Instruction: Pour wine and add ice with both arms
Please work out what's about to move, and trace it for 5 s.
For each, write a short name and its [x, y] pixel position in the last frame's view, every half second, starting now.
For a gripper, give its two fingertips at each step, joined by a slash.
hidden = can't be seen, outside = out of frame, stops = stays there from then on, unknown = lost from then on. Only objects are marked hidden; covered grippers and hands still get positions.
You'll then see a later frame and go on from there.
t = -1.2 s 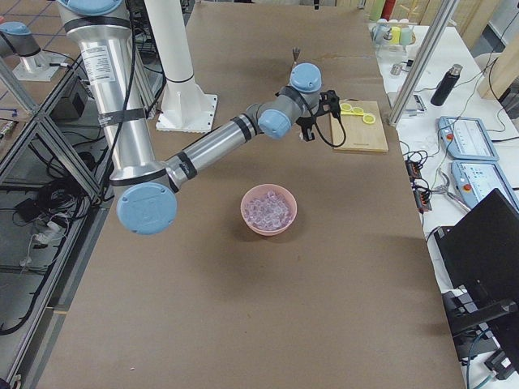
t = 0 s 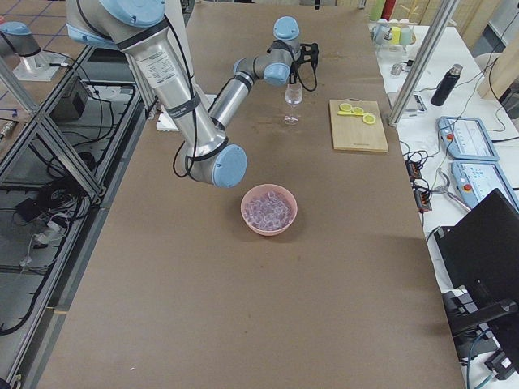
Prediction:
clear ice cube: [293, 84] [293, 92] [293, 100] hidden hidden hidden [293, 100] stops
robot's left gripper: [317, 2]/[316, 13] [317, 2]/[316, 13] [317, 3]/[316, 13] [318, 1]/[316, 12] outside/[313, 10] outside/[311, 6] outside outside stops
robot's right gripper: [294, 80]/[294, 84] [293, 79]/[293, 83] [294, 77]/[294, 84] [296, 78]/[297, 95] [298, 113]/[304, 129] [300, 158]/[309, 176] [291, 194]/[299, 216] [294, 225]/[297, 250] [290, 258]/[291, 287] [293, 255]/[292, 285] [291, 240]/[289, 270]

